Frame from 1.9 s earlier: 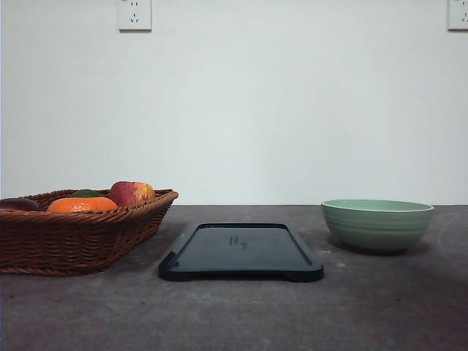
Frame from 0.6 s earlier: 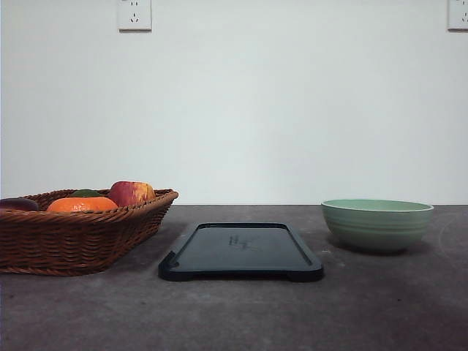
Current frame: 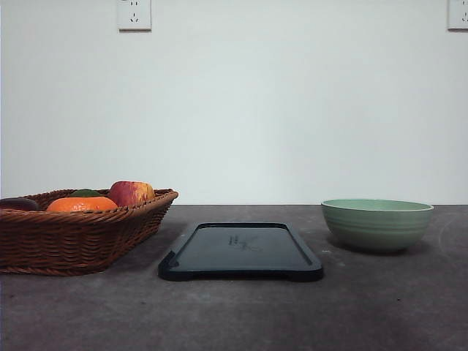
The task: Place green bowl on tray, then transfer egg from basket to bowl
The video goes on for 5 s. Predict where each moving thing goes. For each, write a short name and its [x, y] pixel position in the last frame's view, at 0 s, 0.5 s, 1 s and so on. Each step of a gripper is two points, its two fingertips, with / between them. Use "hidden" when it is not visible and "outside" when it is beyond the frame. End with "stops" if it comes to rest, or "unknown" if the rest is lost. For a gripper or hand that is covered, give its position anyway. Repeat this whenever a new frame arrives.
green bowl: [377, 225] [377, 225] [377, 225] [377, 225] [377, 225] [378, 225] [360, 213] [306, 177] [251, 141] [232, 156] [230, 202]
robot's left gripper: outside [2, 113]/[2, 113] outside/[20, 119] stops
robot's right gripper: outside [453, 122]/[453, 122] [445, 145]/[465, 151] [449, 148]/outside [429, 174]/[454, 180] [413, 209]/[433, 214] [424, 222]/[424, 222] [413, 148]/[414, 148] [298, 107]/[298, 107] [263, 170]/[263, 170] [264, 202]/[264, 202]

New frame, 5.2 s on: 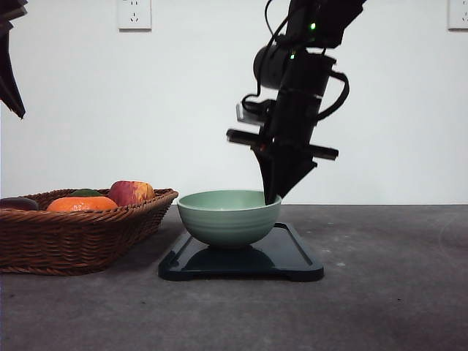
robot's left gripper: outside/[20, 117] outside/[21, 117] outside/[21, 116] outside/[18, 120] [0, 130]/[27, 119] [40, 143]/[67, 133] [74, 168]/[102, 163] [84, 204]/[111, 202] [86, 233]/[112, 231] [88, 234]/[105, 233] [92, 211]/[103, 210]
robot's right gripper: [265, 211]/[266, 211] [264, 217]/[277, 218] [257, 154]/[270, 157] [287, 138]/[300, 141] [359, 119]/[374, 124] [381, 111]/[396, 116] [381, 112]/[396, 117] stops

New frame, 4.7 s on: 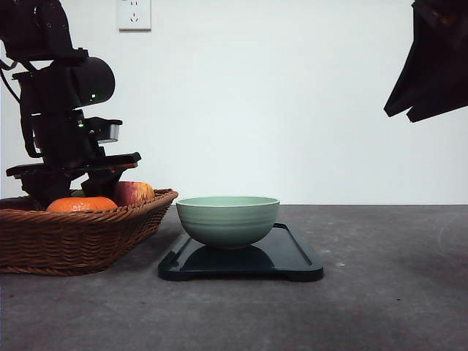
brown egg: hidden [88, 176] [137, 93] [170, 134] [203, 175] [230, 212] [230, 214] [233, 214] hidden hidden hidden
robot's left gripper: [88, 234]/[105, 233] [93, 183]/[104, 182] [148, 102]/[158, 97] [206, 77]/[216, 71] [231, 160]/[242, 157] [238, 222]/[249, 221] [236, 225]/[251, 224] [237, 226]/[257, 224] [239, 226]/[264, 224] [229, 187]/[255, 183] [200, 93]/[225, 82]
robot's right gripper: [385, 113]/[400, 118] [385, 113]/[400, 118] [385, 113]/[400, 118] [385, 113]/[400, 118] [385, 113]/[400, 118] [390, 121]/[406, 126] [394, 127]/[410, 131] [394, 127]/[410, 131] [398, 131]/[414, 136] stops

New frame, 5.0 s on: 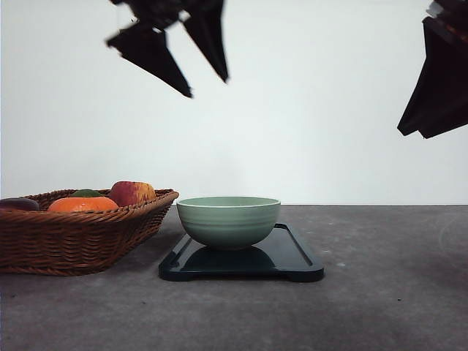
robot's left gripper: [200, 93]/[225, 82] [100, 75]/[127, 63] [23, 121]/[57, 105] [29, 110]/[29, 110] [22, 103]/[22, 103] outside outside outside stops
robot's right gripper: [398, 132]/[413, 135] [376, 108]/[390, 112] [361, 89]/[374, 95] [368, 92]/[369, 93] [367, 92]/[368, 92] [367, 92]/[368, 92] [366, 89]/[367, 90] [363, 81]/[364, 82] [372, 78]/[373, 78] outside outside

